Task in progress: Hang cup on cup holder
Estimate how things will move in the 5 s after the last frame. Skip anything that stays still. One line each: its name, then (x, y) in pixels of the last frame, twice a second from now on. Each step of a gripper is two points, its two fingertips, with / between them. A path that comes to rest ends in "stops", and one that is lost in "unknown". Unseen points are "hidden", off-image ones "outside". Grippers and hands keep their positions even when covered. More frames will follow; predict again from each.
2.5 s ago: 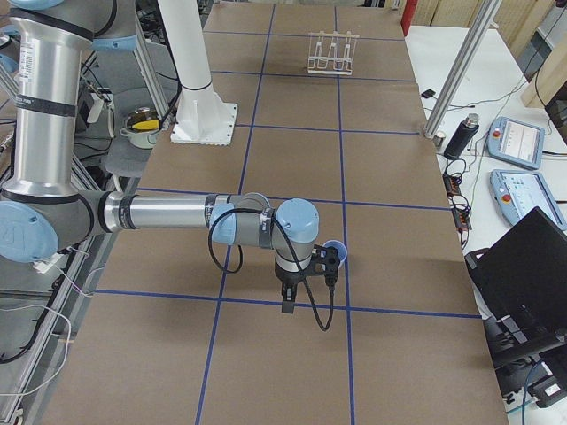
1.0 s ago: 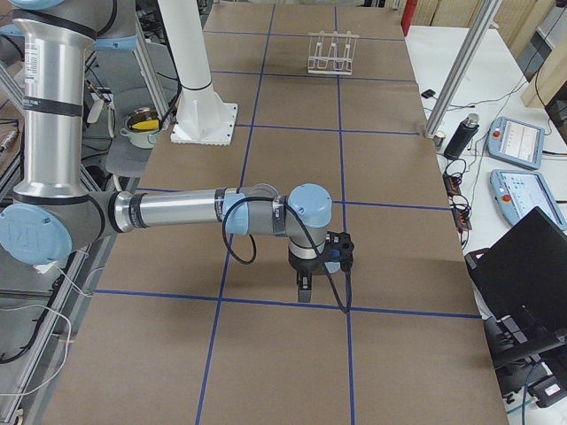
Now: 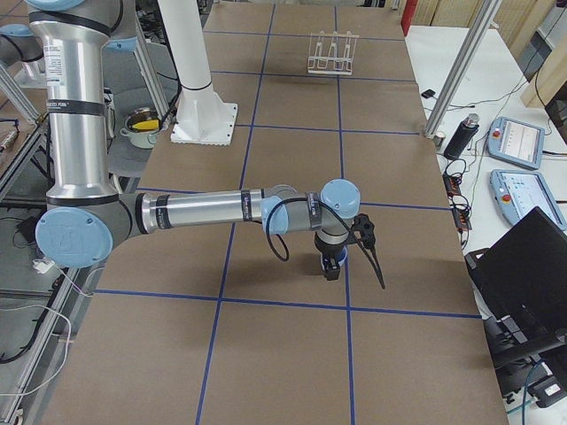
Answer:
robot's left gripper: outside outside outside outside outside outside outside outside outside outside/(333, 4) (335, 8)/(336, 5)
robot's right gripper: (321, 247)/(328, 275) (325, 241)/(332, 269) (333, 243)/(341, 271) (330, 245)/(337, 272) (332, 248)/(339, 274) (331, 251)/(338, 277) (332, 259)/(335, 269) (339, 244)/(339, 245) (341, 196)/(341, 197) (343, 149)/(343, 151) (335, 120)/(335, 121)

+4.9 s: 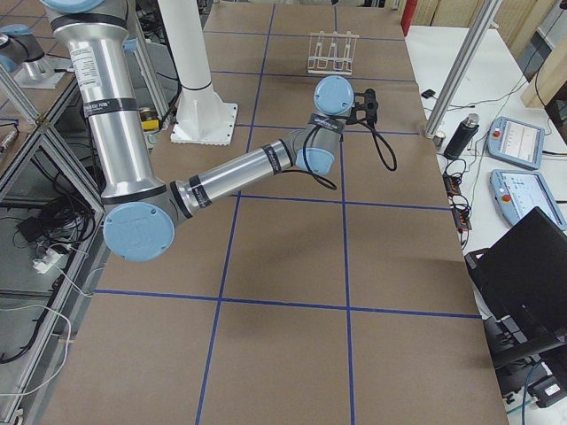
light blue cup: hidden (319, 87) (306, 71) (290, 52) (281, 41) (277, 37) (274, 33) stops
robot's left gripper: (334, 6)/(336, 5) (333, 9)/outside (323, 11)/outside (305, 20)/outside (287, 31)/(294, 9) (277, 35)/(285, 12) (274, 37)/(281, 15) (271, 38)/(279, 16) (270, 38)/(278, 15) (270, 38)/(277, 16) (269, 36)/(275, 20)
robot's right gripper: (337, 124)/(337, 125) (323, 102)/(323, 103) (305, 79)/(305, 80) (288, 64)/(288, 65) (278, 54)/(278, 55) (274, 50)/(274, 51) (273, 48)/(273, 49) (272, 47)/(272, 48) (270, 48)/(270, 49) (270, 48)/(270, 49) (268, 43)/(269, 53)

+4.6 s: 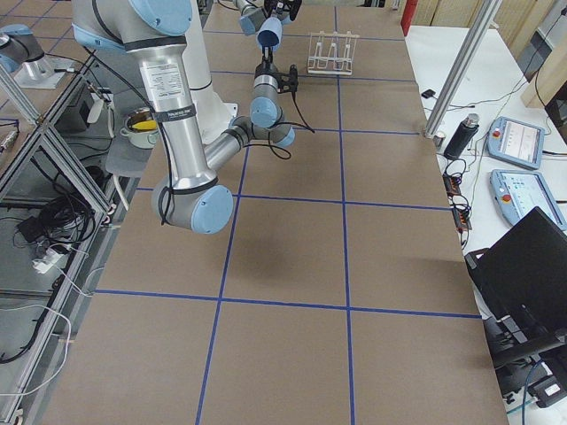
light blue cup: (269, 33) (271, 35) (270, 33) (282, 30) (301, 26) (317, 29) (326, 25) (333, 20) (340, 20) (347, 21) (354, 23)
robot's left gripper: (270, 38)/(277, 16) (269, 36)/(274, 21) (268, 34)/(273, 19) (272, 31)/(277, 16) (296, 23)/(300, 10) (314, 24)/(316, 15) (320, 17)/(321, 13) (329, 9)/(330, 10) (339, 9)/(341, 12) (347, 11)/(349, 15) (352, 12)/(355, 16)
robot's right gripper: (269, 48)/(269, 49) (268, 41)/(269, 54) (268, 39)/(269, 62) (275, 57)/(276, 80) (302, 81)/(305, 107) (332, 140)/(340, 167) (355, 198)/(367, 224) (357, 247)/(371, 273) (341, 261)/(352, 289) (327, 258)/(335, 286) (323, 256)/(330, 285)

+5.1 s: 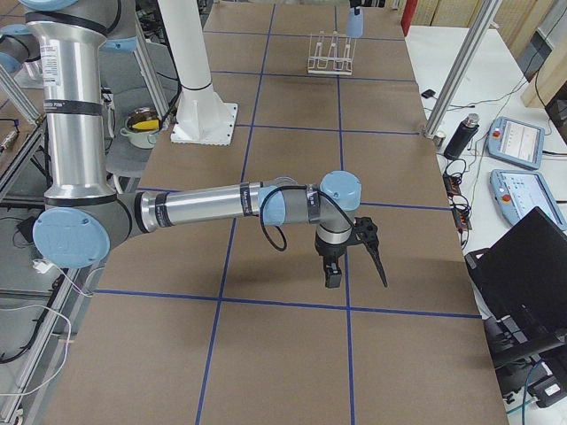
light blue cup: (354, 23) (354, 27) (353, 31) (350, 35) (348, 40) (347, 47) (346, 54) stops
robot's left gripper: (352, 12)/(356, 16) (354, 15)/(357, 20) (352, 20)/(356, 25) (350, 24)/(353, 29) (348, 27)/(351, 32) (349, 29)/(352, 34) (347, 33)/(350, 39) (344, 31)/(348, 39) (347, 16)/(351, 22) outside/(342, 1) outside
robot's right gripper: (323, 256)/(329, 285) (322, 255)/(329, 284) (323, 255)/(329, 284) (323, 255)/(330, 283) (324, 254)/(331, 283) (324, 254)/(330, 283) (324, 254)/(330, 283) (324, 254)/(330, 283) (325, 254)/(331, 283) (320, 257)/(326, 286) (314, 265)/(318, 295)

